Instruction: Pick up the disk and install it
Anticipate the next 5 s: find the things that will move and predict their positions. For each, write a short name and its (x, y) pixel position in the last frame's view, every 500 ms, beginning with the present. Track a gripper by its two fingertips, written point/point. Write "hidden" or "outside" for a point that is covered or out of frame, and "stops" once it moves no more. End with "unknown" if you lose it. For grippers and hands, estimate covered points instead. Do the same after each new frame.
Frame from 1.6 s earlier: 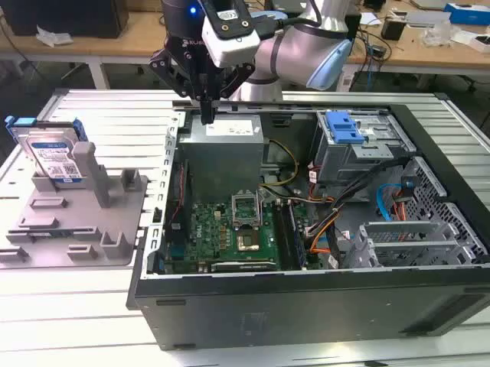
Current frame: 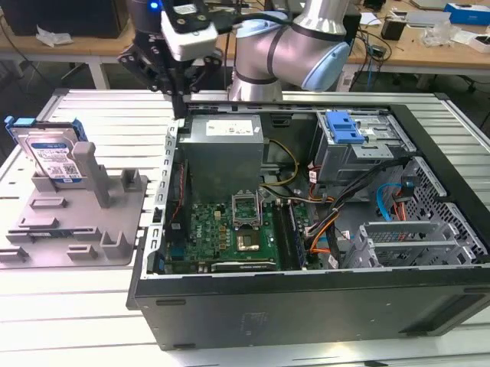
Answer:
gripper: (175, 116)/(174, 116) (154, 114)/(154, 114) (137, 111)/(136, 111) (116, 107)/(115, 107) (100, 104)/(100, 104) (86, 102)/(86, 102) (74, 100)/(74, 100) stops

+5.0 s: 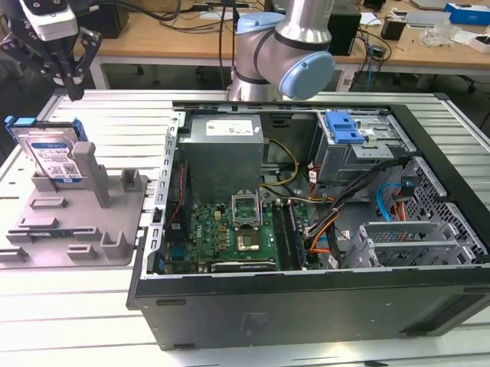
gripper: (74, 100)/(73, 100) (73, 101)/(72, 101) (79, 100)/(65, 103) (84, 97)/(58, 104) (83, 97)/(58, 105) (82, 96)/(58, 106) (80, 96)/(58, 107) (78, 96)/(58, 108) stops

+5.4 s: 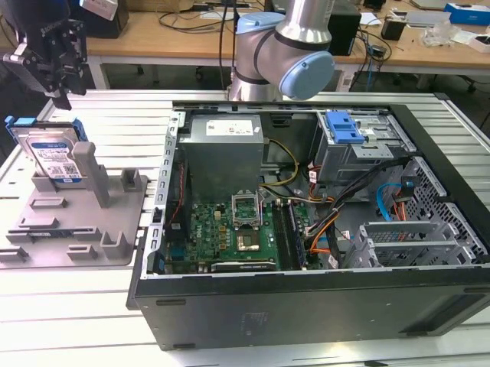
gripper: (74, 98)/(61, 112) (74, 99)/(62, 113) (73, 99)/(63, 113) (73, 100)/(64, 114) (73, 100)/(63, 114) (73, 101)/(63, 114) (73, 101)/(63, 114) (68, 103)/(58, 117) (52, 103)/(41, 116) (42, 103)/(30, 117) (39, 104)/(28, 118)

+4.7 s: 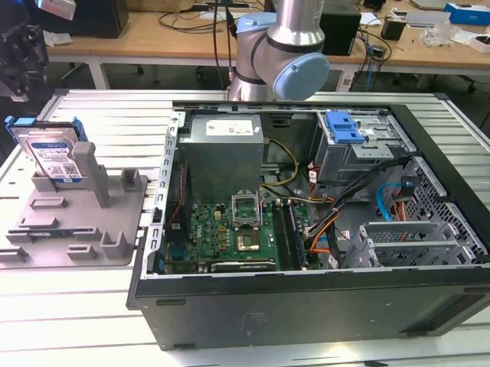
gripper: (40, 104)/(29, 117) (38, 105)/(28, 118) (33, 106)/(23, 120) (33, 109)/(23, 123) (33, 112)/(24, 125) (32, 114)/(22, 128) (31, 116)/(21, 130) (31, 120)/(22, 134) stops

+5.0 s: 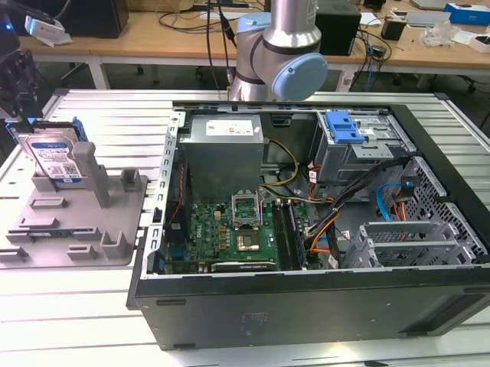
gripper: (33, 123)/(24, 137) (34, 126)/(25, 139) (35, 127)/(26, 141) (36, 129)/(27, 143) (36, 130)/(28, 144) (37, 131)/(28, 144) (38, 132)/(29, 146) stops

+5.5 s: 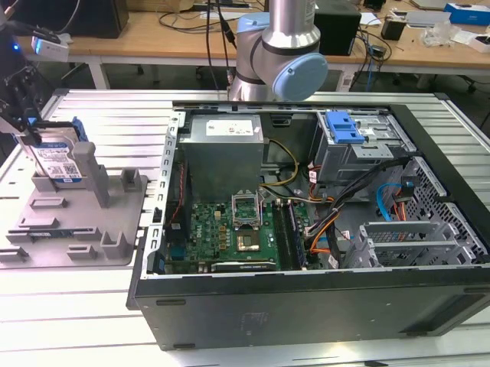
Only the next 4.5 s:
hard disk in blue caddy: (52, 153) (52, 153) (52, 153) (52, 152) (52, 152) (52, 152) (50, 148) (48, 143) (46, 137) (44, 132)
gripper: (38, 136)/(30, 149) (37, 138)/(31, 149) (37, 138)/(31, 149) (37, 139)/(31, 149) (37, 139)/(31, 149) (37, 139)/(31, 149) (37, 138)/(31, 148) (35, 135)/(29, 145) (32, 129)/(25, 139) (24, 116)/(18, 126)

